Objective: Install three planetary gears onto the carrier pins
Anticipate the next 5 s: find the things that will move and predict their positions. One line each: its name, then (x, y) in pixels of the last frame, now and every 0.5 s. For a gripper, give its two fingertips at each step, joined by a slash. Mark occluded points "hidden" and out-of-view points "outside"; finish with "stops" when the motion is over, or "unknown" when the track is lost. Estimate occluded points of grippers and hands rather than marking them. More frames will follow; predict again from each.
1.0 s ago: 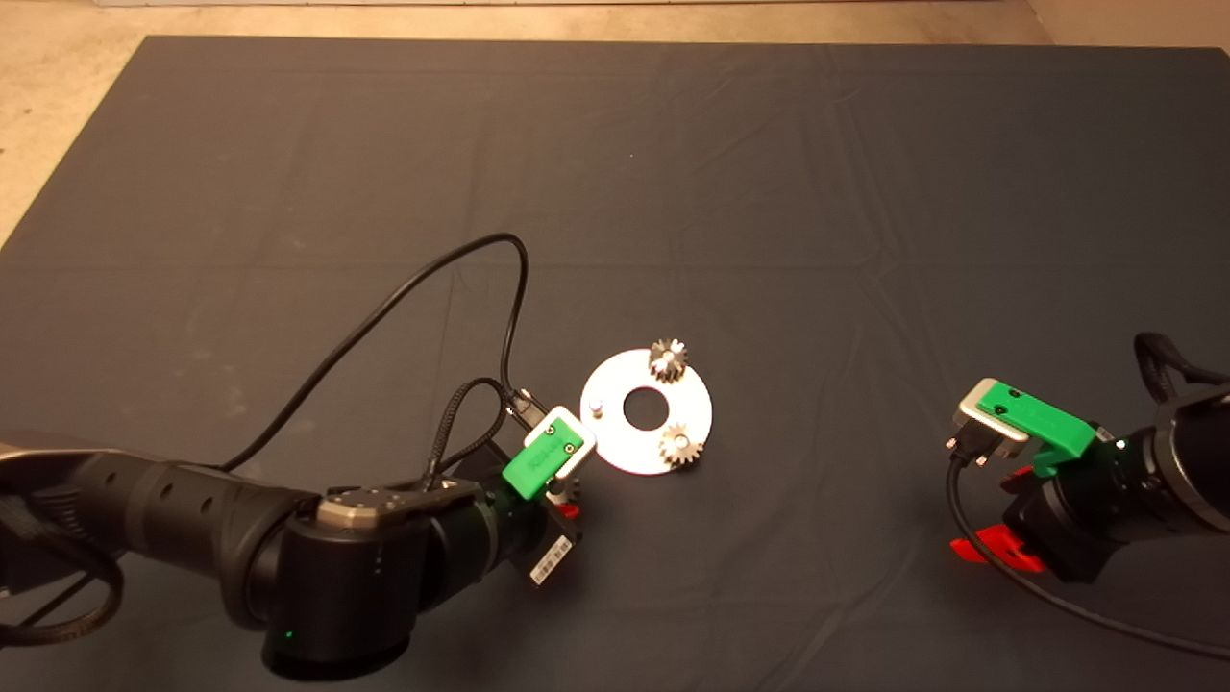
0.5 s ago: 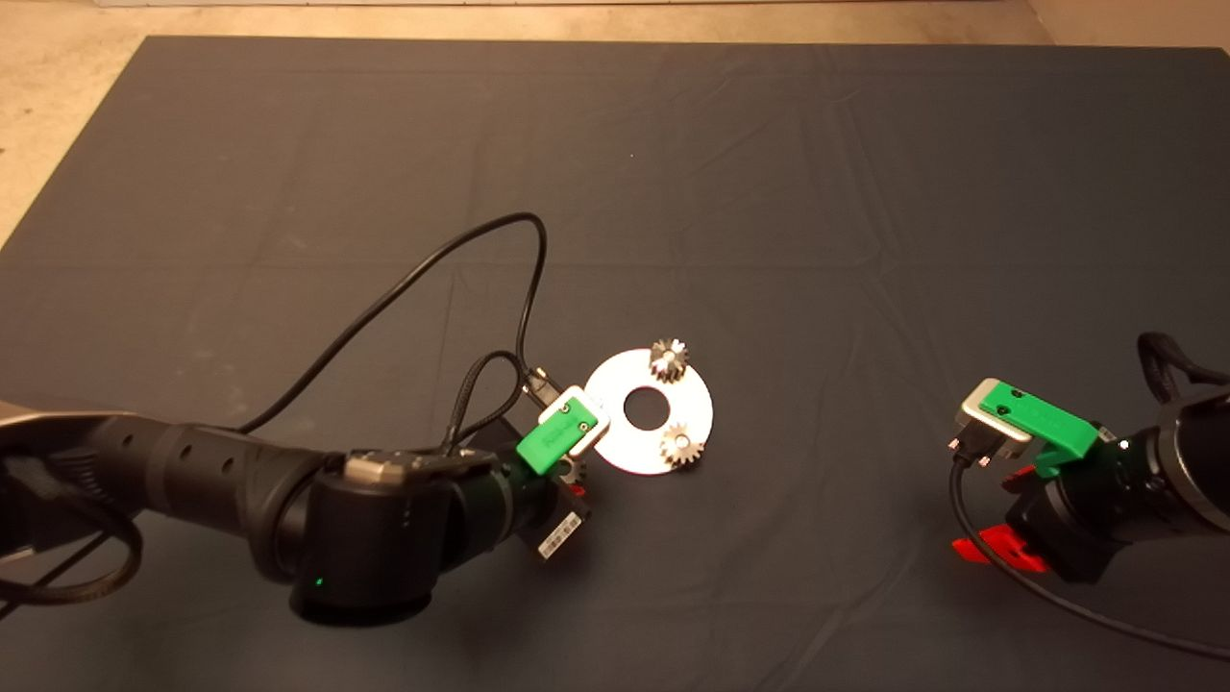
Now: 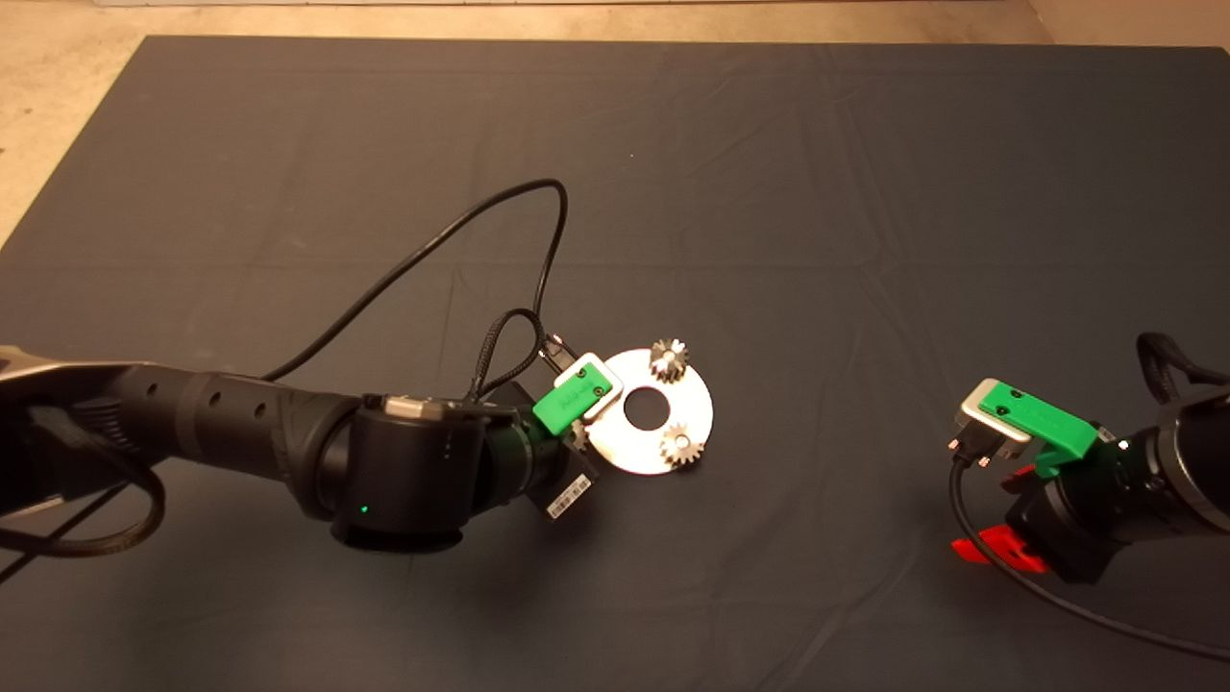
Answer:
small silver gear: (573, 440) (582, 413) (584, 406) (586, 406) (593, 401) (595, 397) (594, 396) hidden hidden hidden (605, 394)
robot's left gripper: (557, 432)/(575, 451) (557, 411)/(575, 430) (561, 403)/(579, 422) (572, 401)/(589, 420) (579, 399)/(596, 418) (580, 397)/(597, 415) (580, 393)/(598, 411) (595, 392)/(611, 411) stops

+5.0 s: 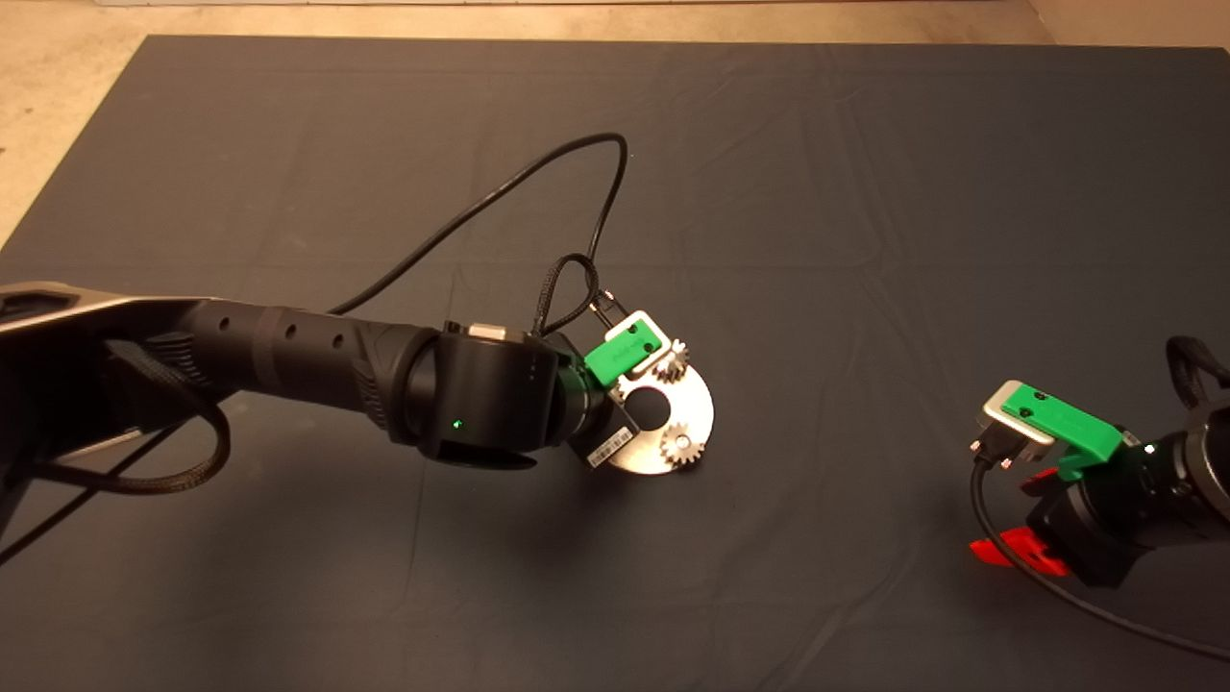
robot's left gripper: (591, 390)/(608, 409) (585, 390)/(602, 409) (584, 390)/(600, 409) (585, 391)/(601, 410) (586, 394)/(603, 413) (586, 400)/(602, 419) (584, 398)/(604, 421) (578, 392)/(606, 425) (576, 401)/(614, 447) (558, 457)/(607, 509) (523, 494)/(580, 541)
robot's right gripper: (981, 544)/(1025, 493) (983, 544)/(1027, 494) (983, 544)/(1027, 494) (984, 545)/(1027, 494) (984, 545)/(1027, 494) (983, 545)/(1027, 494) (983, 545)/(1027, 494) (983, 545)/(1027, 494) (983, 545)/(1027, 494) (951, 547)/(990, 492) (891, 555)/(927, 495)

